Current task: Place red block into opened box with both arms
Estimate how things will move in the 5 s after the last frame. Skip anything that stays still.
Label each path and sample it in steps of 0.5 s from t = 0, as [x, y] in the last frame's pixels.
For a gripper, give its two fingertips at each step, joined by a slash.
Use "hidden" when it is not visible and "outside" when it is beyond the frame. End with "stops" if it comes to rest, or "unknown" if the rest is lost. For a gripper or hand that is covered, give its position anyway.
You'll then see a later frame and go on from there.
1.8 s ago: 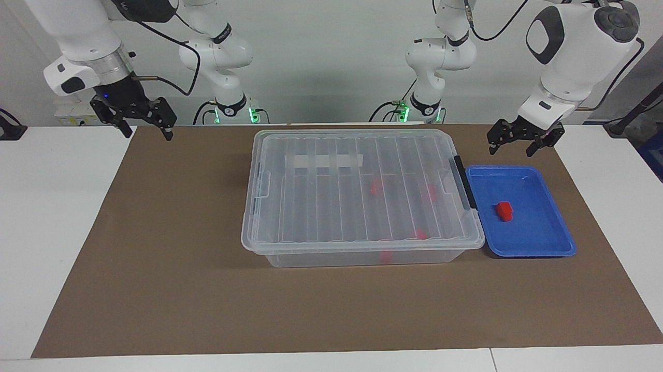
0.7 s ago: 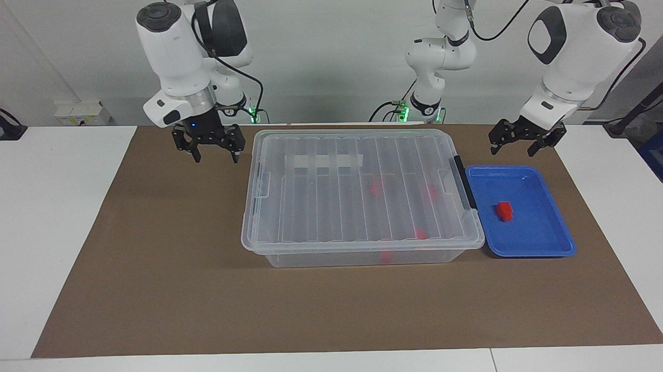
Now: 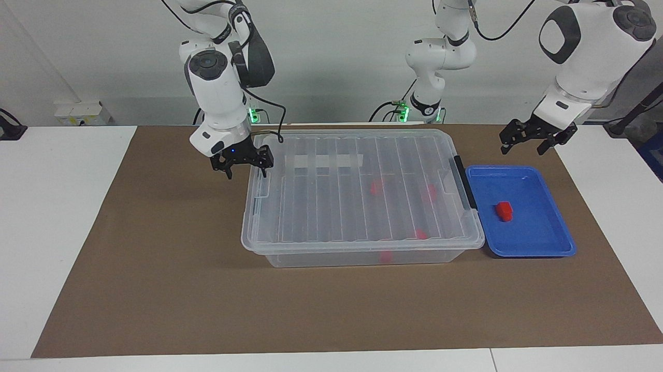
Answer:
clear plastic lid: [358, 188] [358, 188] [355, 188] [345, 188] [333, 188] [320, 188] [311, 188] [302, 188] [294, 188] stops
red block: [504, 211] [504, 211] [504, 211] [504, 211] [504, 211] [505, 211] [506, 212] [508, 212] [511, 212] [511, 210] [512, 200]
robot's left gripper: [506, 151]/[540, 151] [518, 150]/[552, 151] [526, 162]/[558, 162] [520, 178]/[550, 177] [517, 195]/[546, 193] [509, 211]/[537, 209] [499, 215]/[525, 213] [499, 216]/[523, 212] [506, 216]/[516, 215] [505, 215]/[515, 213] [510, 203]/[521, 202]
robot's right gripper: [232, 177]/[263, 175] [229, 179]/[260, 177] [221, 181]/[253, 179] [212, 183]/[244, 181] [200, 185]/[232, 183] [185, 186]/[218, 184] [177, 186]/[210, 184] [171, 186]/[204, 184] [161, 186]/[194, 183] stops

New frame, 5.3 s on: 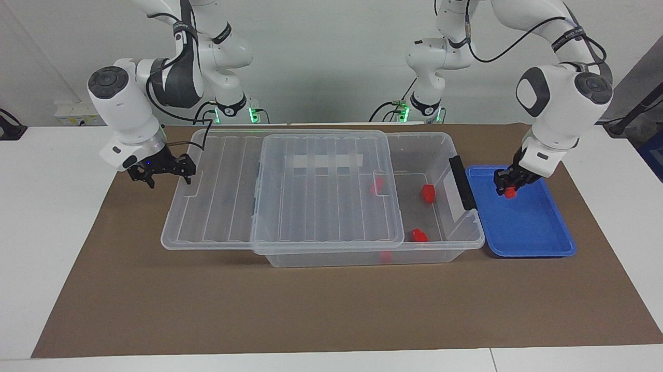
red block: [509, 190] [477, 183] [454, 185] [437, 192] [431, 198] [426, 200] [416, 206] [414, 210] stops
robot's left gripper: [501, 193]/[512, 191] [465, 186]/[476, 183] [446, 187]/[456, 183] [429, 196]/[439, 193] [424, 202]/[433, 199] [422, 205]/[431, 202] [406, 213]/[415, 210] [408, 215]/[417, 212] stops
robot's right gripper: [154, 185]/[188, 182] [152, 185]/[185, 181] [152, 179]/[186, 178] [137, 157]/[174, 159] [122, 136]/[159, 139] stops

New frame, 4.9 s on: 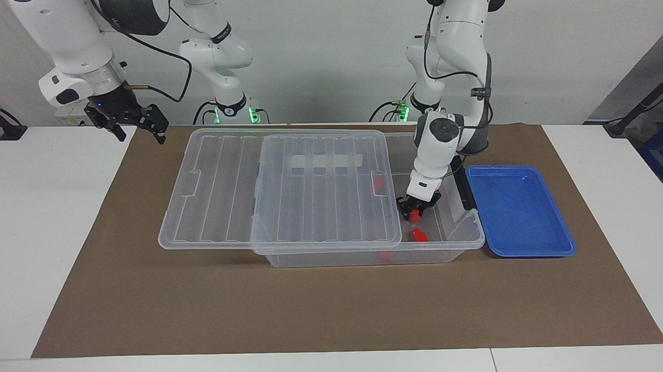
robot's left gripper: [407, 219]/[419, 216] [402, 219]/[426, 213] [404, 218]/[428, 212] [407, 210]/[432, 204] [415, 196]/[443, 189] [431, 183]/[460, 177] [470, 166]/[500, 163] [508, 161]/[540, 160] [522, 152]/[555, 152] [519, 141]/[553, 141] [491, 144]/[526, 146]
robot's right gripper: [125, 138]/[161, 141] [124, 138]/[161, 141] [121, 137]/[158, 140] [121, 137]/[158, 140] [121, 137]/[158, 140] [121, 137]/[158, 140] [121, 137]/[158, 140] [121, 137]/[158, 140] [121, 137]/[158, 140] [121, 137]/[158, 140] [130, 152]/[157, 153]

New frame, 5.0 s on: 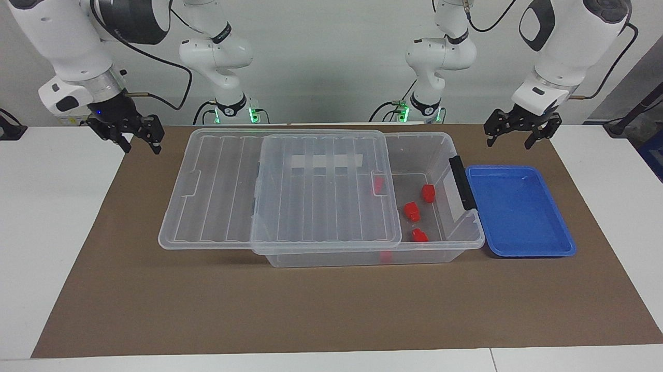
clear plastic lid: [283, 188] [283, 188] [283, 188] [283, 188] [296, 188] [310, 188] [327, 188] [339, 188] [349, 188] stops
robot's right gripper: [128, 149]/[158, 151] [151, 179]/[152, 179] [155, 193]/[155, 193] [170, 195]/[170, 195] [183, 196]/[183, 196] [199, 195]/[200, 195] [216, 196]/[216, 196] [228, 198]/[228, 198] [236, 198]/[237, 198] [243, 197]/[243, 197] [243, 197]/[243, 197]

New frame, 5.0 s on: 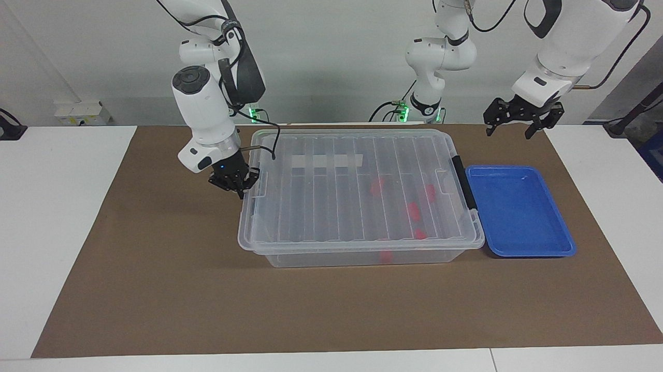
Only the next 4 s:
robot's right gripper: [243, 197]/[243, 197] [228, 194]/[237, 194] [169, 167]/[204, 169] [130, 141]/[166, 146] [129, 141]/[163, 146] [136, 135]/[172, 139] stops

